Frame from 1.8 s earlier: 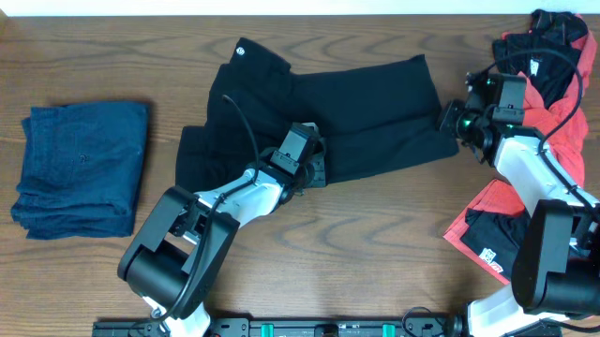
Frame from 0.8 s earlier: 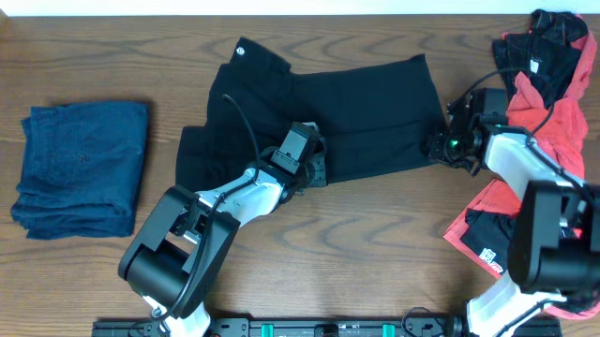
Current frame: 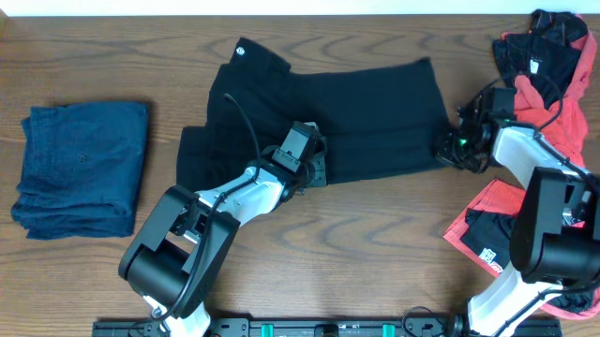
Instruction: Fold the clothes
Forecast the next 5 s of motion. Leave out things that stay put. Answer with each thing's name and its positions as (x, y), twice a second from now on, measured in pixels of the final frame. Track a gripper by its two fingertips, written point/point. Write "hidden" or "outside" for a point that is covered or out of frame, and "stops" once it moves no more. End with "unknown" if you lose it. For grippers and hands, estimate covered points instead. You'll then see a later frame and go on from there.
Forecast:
black T-shirt: (308, 126) (318, 139) stops
robot's left gripper: (317, 167)/(322, 167) (318, 183)/(320, 183) stops
robot's right gripper: (436, 156)/(439, 158) (444, 181)/(454, 186) (423, 159)/(442, 158) (413, 171)/(431, 169) (415, 162)/(429, 160) (379, 178)/(393, 170) (354, 182)/(366, 172) (357, 183)/(371, 171) (358, 179)/(373, 169) (370, 158)/(391, 147) (394, 153)/(416, 147)

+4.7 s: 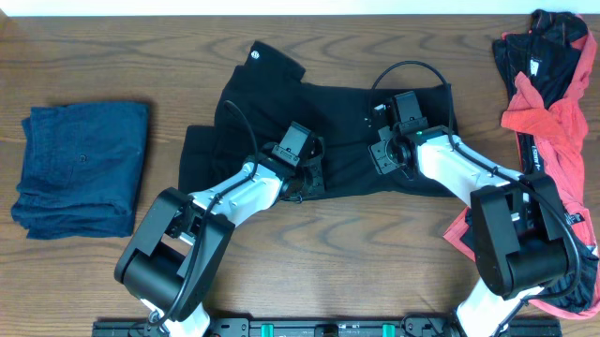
black T-shirt: (317, 138) (319, 139) (321, 140) (320, 144) (319, 146) (319, 146) (316, 149) (307, 162) (310, 170) stops
robot's left gripper: (318, 184)/(321, 184) (320, 185)/(322, 185) (320, 186)/(323, 186) (319, 186)/(322, 186) (272, 174)/(296, 174) (222, 171)/(245, 165) (211, 187)/(232, 179) (198, 218)/(221, 210) (183, 205)/(218, 194) (201, 108)/(240, 100) (215, 89)/(250, 85)
robot's right gripper: (378, 156)/(400, 146) (408, 150)/(431, 146) (450, 144)/(484, 146) (452, 162)/(484, 167) (435, 166)/(465, 171) (432, 171)/(462, 176) (438, 192)/(468, 197) (453, 207)/(482, 213) (468, 206)/(494, 214) (433, 162)/(474, 175) (428, 162)/(468, 174)

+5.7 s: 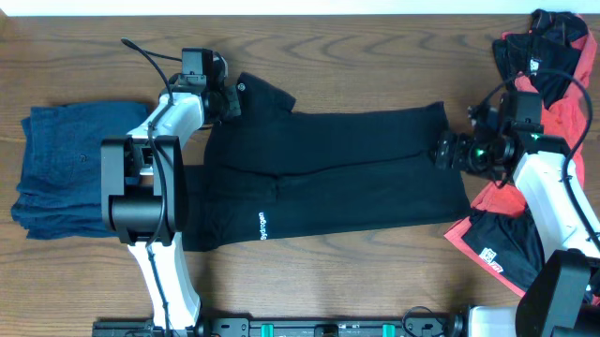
black T-shirt: (310, 170) (310, 171) (310, 172) (310, 172) (310, 172) (310, 172) (310, 179) (309, 188) (307, 200) stops
robot's left gripper: (234, 102)/(235, 102) (235, 109)/(236, 108) (235, 110)/(236, 110) (235, 111)/(236, 111) (235, 111)/(236, 111) (235, 111)/(236, 111) (230, 104)/(231, 104) (221, 134)/(222, 133) (219, 167)/(220, 166) (220, 200)/(221, 200) (212, 230)/(228, 226)
robot's right gripper: (432, 146)/(468, 156) (430, 85)/(470, 88) (416, 102)/(451, 103) (419, 103)/(444, 104) (424, 106)/(443, 107) (439, 108)/(439, 108) (441, 120)/(441, 120) (451, 146)/(451, 146) (462, 171)/(462, 171) (463, 173)/(463, 173) (462, 175)/(465, 175)

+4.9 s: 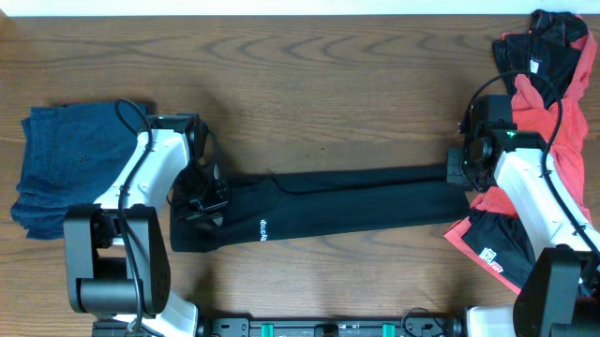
robot's left gripper: (219, 224)/(223, 223) (211, 227)/(228, 223) (216, 185)/(233, 181) (225, 161)/(247, 157) (251, 177)/(270, 175) (261, 200)/(262, 200) (243, 219)/(244, 219) (230, 219)/(246, 219) (229, 182)/(246, 181) (218, 187)/(235, 185) (224, 168)/(239, 164)
robot's right gripper: (462, 175)/(465, 175) (451, 174)/(477, 177) (443, 180)/(479, 184) (433, 179)/(468, 184) (431, 179)/(465, 184) (431, 180)/(465, 183) (434, 182)/(469, 186) (433, 173)/(468, 177) (430, 181)/(466, 186) stops

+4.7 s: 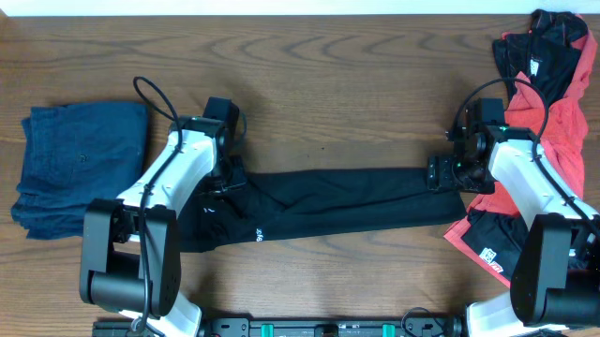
black T-shirt: (306, 205) (308, 193) (307, 189) (306, 188) (306, 189) (314, 183) (311, 182) (305, 182) (298, 182) stops
robot's left gripper: (217, 188)/(233, 184) (231, 150)/(246, 147) (223, 140)/(239, 137) (216, 156)/(233, 153) (218, 169)/(235, 166) (225, 175)/(242, 170) stops
robot's right gripper: (429, 182)/(465, 186) (430, 181)/(465, 184) (440, 177)/(477, 186) (430, 186)/(466, 195) (434, 192)/(436, 192) (463, 178)/(463, 178) (441, 176)/(441, 176) (374, 173)/(374, 173) (360, 166)/(361, 166) (330, 174)/(355, 172) (335, 173)/(353, 173)

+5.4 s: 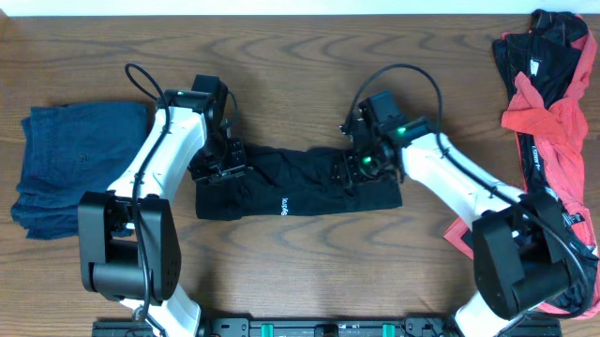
robot's left gripper: (225, 178)/(242, 174) (225, 179)/(242, 175) (225, 180)/(241, 176) (225, 180)/(241, 176) (225, 181)/(241, 177) (225, 181)/(241, 177) (211, 179)/(230, 174) (210, 165)/(242, 160) (219, 177)/(249, 173) (234, 176)/(236, 176) (203, 163)/(205, 163)
robot's right gripper: (333, 177)/(355, 174) (323, 169)/(345, 162) (328, 164)/(346, 158) (325, 165)/(337, 161) (329, 152)/(329, 152) (325, 158)/(335, 155) (318, 157)/(347, 146) (347, 149)/(380, 141) (347, 150)/(379, 143) (347, 151)/(379, 143) (397, 141)/(433, 141)

